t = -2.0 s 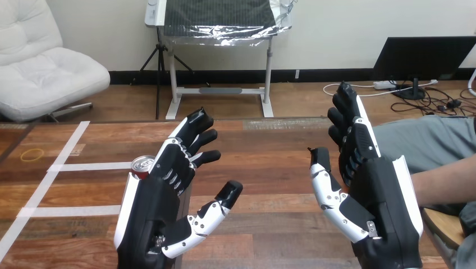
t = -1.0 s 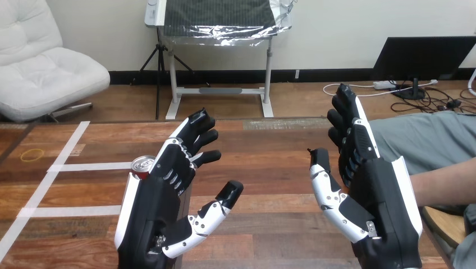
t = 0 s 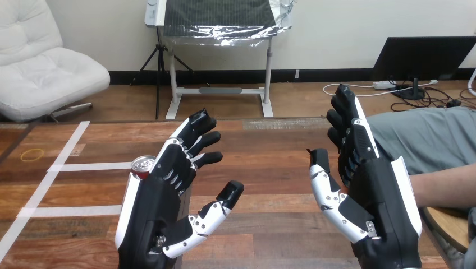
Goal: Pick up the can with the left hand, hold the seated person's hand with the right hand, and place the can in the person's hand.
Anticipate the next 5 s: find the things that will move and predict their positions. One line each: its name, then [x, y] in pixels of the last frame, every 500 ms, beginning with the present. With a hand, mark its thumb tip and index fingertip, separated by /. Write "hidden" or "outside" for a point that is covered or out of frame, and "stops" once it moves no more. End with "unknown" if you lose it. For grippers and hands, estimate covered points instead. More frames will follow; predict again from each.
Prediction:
left robot hand: [238, 184]/[205, 111] [239, 184]/[206, 111] [239, 184]/[206, 111] [239, 184]/[206, 111] [235, 180]/[199, 109] [225, 171]/[184, 94] [203, 153]/[147, 76] [185, 137]/[112, 62] [180, 137]/[105, 68] [184, 147]/[116, 86] [187, 157]/[126, 103]

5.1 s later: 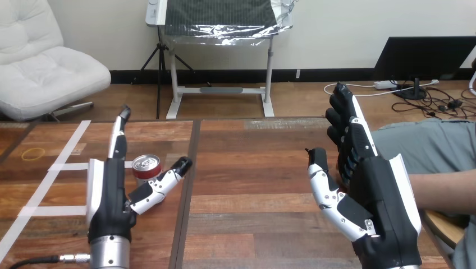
left robot hand: [188, 159]/[128, 107] [189, 160]/[132, 112] [185, 158]/[124, 110] [181, 158]/[117, 109] [177, 158]/[110, 109] [177, 160]/[114, 114] [179, 163]/[123, 119] [182, 163]/[131, 121] [183, 161]/[135, 120] [181, 159]/[132, 118] [178, 158]/[127, 116]

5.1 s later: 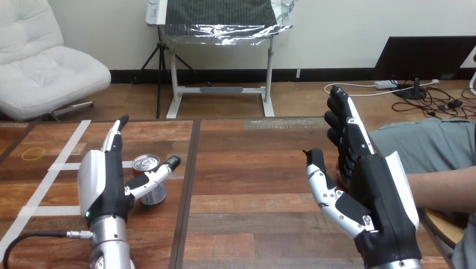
left robot hand: [177, 158]/[126, 116] [174, 161]/[123, 114] [173, 162]/[123, 115] [175, 166]/[130, 121] [180, 171]/[139, 128] [181, 170]/[141, 126] [183, 168]/[143, 125] [183, 167]/[144, 124] [181, 169]/[143, 128] [179, 171]/[143, 134] [176, 177]/[146, 144]
right robot hand: [313, 151]/[334, 88] [312, 152]/[332, 88] [313, 152]/[332, 89] [314, 152]/[330, 90] [312, 152]/[327, 92] [312, 153]/[325, 92] [311, 153]/[323, 93] [311, 153]/[321, 94] [310, 154]/[317, 98] [310, 155]/[314, 100] [309, 156]/[311, 102]

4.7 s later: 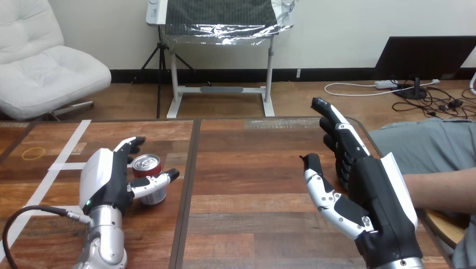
red and silver can: [149, 180] [149, 180] [149, 180] [149, 180] [149, 180] [149, 180] [150, 181] [151, 182] [151, 183] [153, 182] [163, 178]
left robot hand: [177, 172]/[144, 139] [175, 180]/[146, 148] [173, 185]/[147, 152] [172, 189]/[147, 154] [170, 188]/[146, 153] [169, 186]/[146, 152] [169, 185]/[147, 154] [169, 183]/[149, 157] [170, 182]/[150, 158] [172, 181]/[151, 158] [181, 178]/[161, 153]
right robot hand: [310, 155]/[314, 100] [309, 156]/[310, 103] [308, 156]/[307, 103] [308, 155]/[306, 103] [308, 154]/[305, 103] [307, 154]/[303, 104] [307, 155]/[302, 106] stops

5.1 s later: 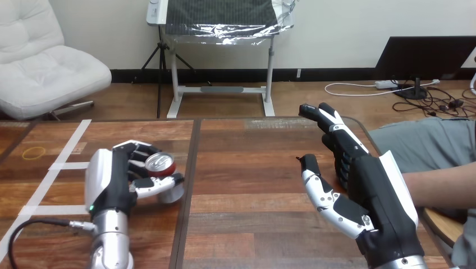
red and silver can: [165, 178] [182, 162] [200, 147] [216, 136] [229, 125] [237, 122] [240, 125] [245, 132] stops
left robot hand: [183, 177]/[163, 152] [200, 163]/[180, 136] [218, 150]/[198, 119] [234, 141]/[214, 105] [248, 133]/[228, 94] [255, 130]/[237, 90] [259, 134]/[241, 92] [262, 141]/[244, 100] stops
right robot hand: [306, 156]/[300, 109] [307, 156]/[302, 108] [308, 156]/[306, 105] [310, 157]/[318, 102] [320, 158]/[339, 96] [346, 179]/[363, 109] [374, 202]/[383, 133] [396, 215]/[399, 149] [411, 225]/[408, 161] [413, 221]/[407, 159] [419, 218]/[408, 155]

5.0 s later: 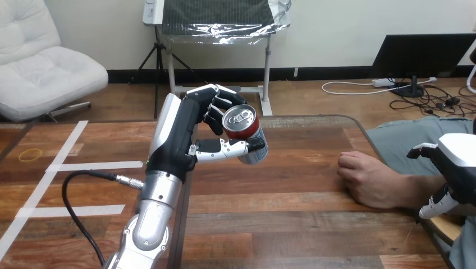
right robot hand: [419, 218]/[408, 155] [419, 218]/[406, 155] [418, 216]/[404, 155] [420, 217]/[404, 157] [421, 218]/[406, 160] [422, 219]/[409, 163] [421, 220]/[410, 167] [419, 221]/[411, 172] [419, 223]/[413, 176] [419, 224]/[415, 181] [419, 227]/[414, 183]
person's hand: [341, 154]/[339, 163] [342, 152]/[340, 162] [343, 152]/[340, 162] [344, 152]/[341, 162] [346, 153]/[343, 163] [348, 153]/[344, 164] [349, 153]/[345, 164] stops

